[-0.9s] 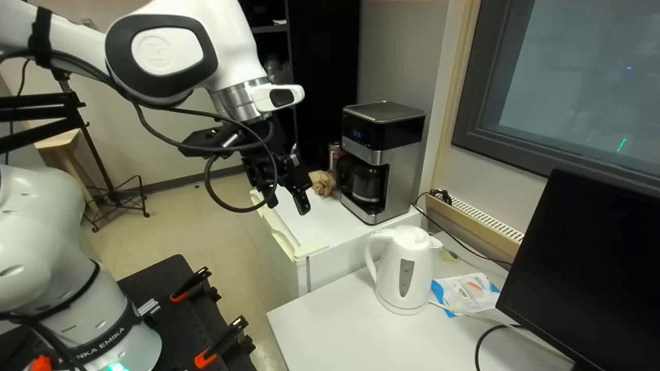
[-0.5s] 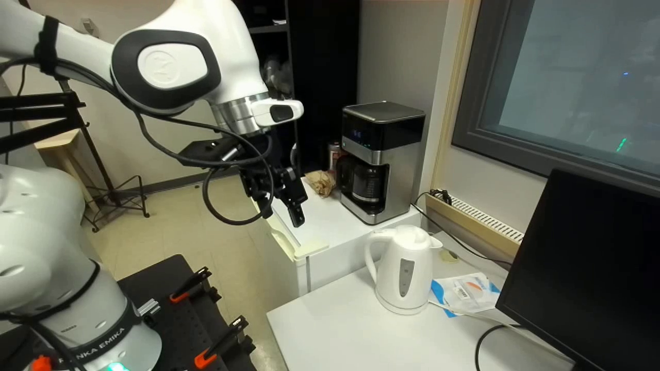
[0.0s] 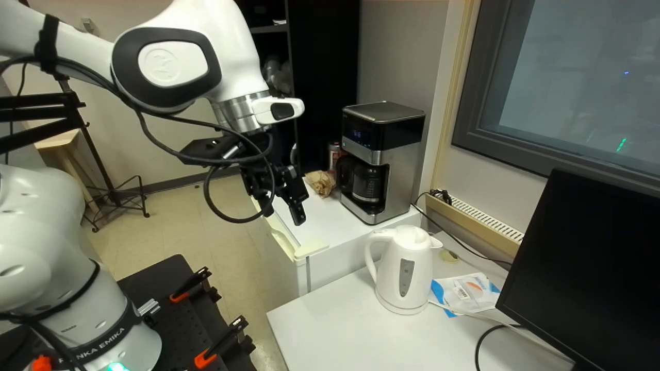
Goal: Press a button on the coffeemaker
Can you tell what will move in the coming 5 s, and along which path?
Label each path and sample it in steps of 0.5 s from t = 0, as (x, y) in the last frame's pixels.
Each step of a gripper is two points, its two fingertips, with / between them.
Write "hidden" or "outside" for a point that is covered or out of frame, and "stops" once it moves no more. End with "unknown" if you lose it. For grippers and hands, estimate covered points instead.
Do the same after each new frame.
gripper: (303, 222)/(274, 215) (317, 212)/(285, 211) (333, 200)/(297, 208) (339, 187)/(303, 201) (338, 183)/(312, 198) (338, 180)/(333, 185) (345, 172)/(344, 173) (350, 167)/(349, 168) (354, 163)/(354, 163) (359, 157)/(359, 158) (363, 154)/(363, 154)

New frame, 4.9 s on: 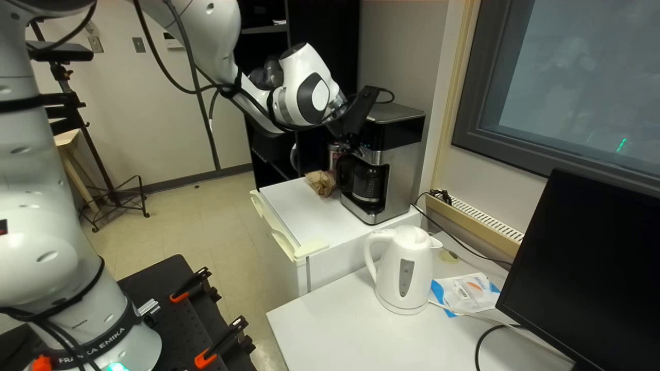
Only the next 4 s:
gripper: (363, 154)/(362, 155) (363, 154)/(363, 154) (359, 155)/(359, 155) (349, 162)/(349, 162) (339, 165)/(339, 165) (333, 166)/(333, 166) (328, 168)/(328, 169) (319, 178)/(319, 178) (301, 192)/(300, 192)

